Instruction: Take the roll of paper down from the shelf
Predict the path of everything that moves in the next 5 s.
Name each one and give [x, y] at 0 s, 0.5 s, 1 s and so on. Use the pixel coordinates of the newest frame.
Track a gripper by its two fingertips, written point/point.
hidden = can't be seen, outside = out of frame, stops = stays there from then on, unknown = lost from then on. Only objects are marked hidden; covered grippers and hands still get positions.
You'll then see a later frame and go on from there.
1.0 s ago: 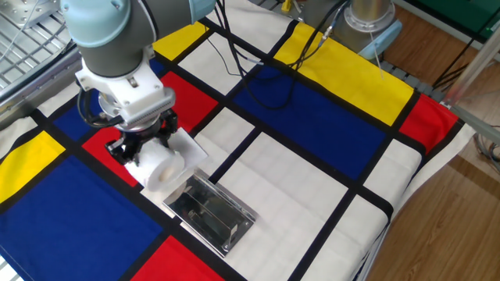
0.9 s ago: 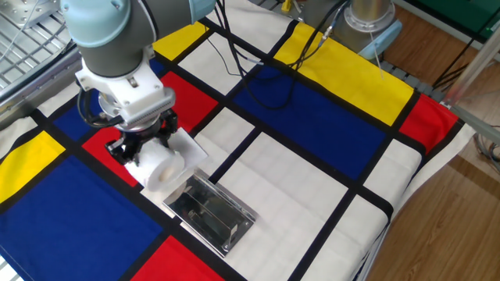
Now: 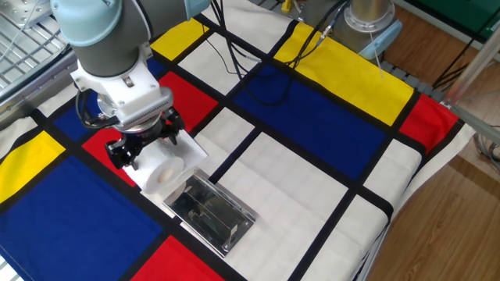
black two-finger gripper: [136, 169]/[175, 144] [147, 168]/[173, 152] [159, 167]/[170, 161] [160, 168]/[170, 162] [150, 171]/[178, 156] [143, 173]/[185, 151] [144, 174]/[185, 152] [145, 173]/[185, 152] [149, 165]/[184, 146] [153, 158]/[183, 143] [160, 160]/[185, 146]

